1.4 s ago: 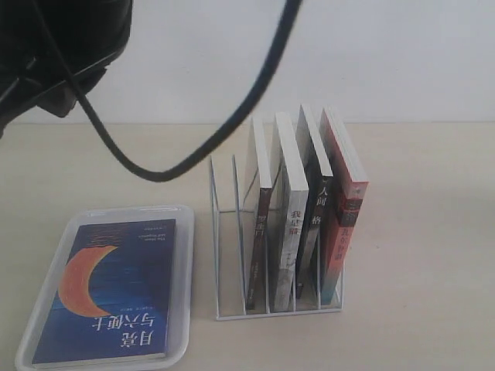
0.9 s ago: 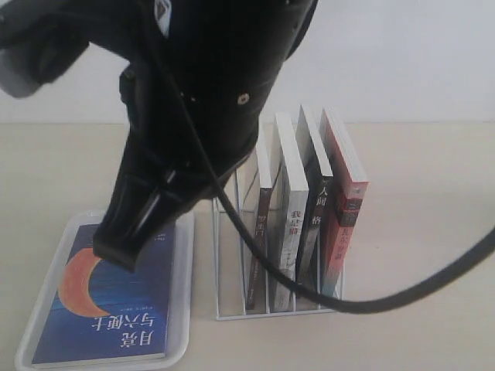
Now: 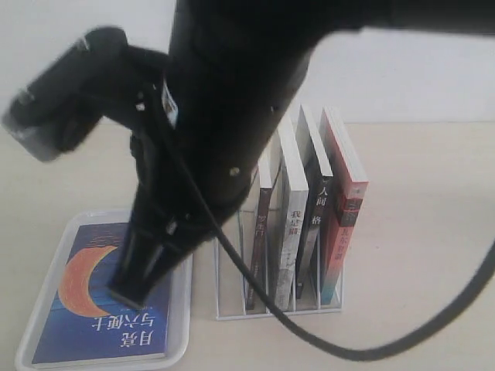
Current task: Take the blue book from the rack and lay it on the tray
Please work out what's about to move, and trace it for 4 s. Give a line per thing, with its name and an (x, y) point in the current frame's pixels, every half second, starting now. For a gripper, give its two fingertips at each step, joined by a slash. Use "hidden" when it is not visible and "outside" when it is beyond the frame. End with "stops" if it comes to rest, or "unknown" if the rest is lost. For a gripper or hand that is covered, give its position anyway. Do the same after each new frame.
robot's right gripper: (174, 230)/(175, 230) (214, 235)/(214, 235) (420, 183)/(420, 183) outside outside outside stops

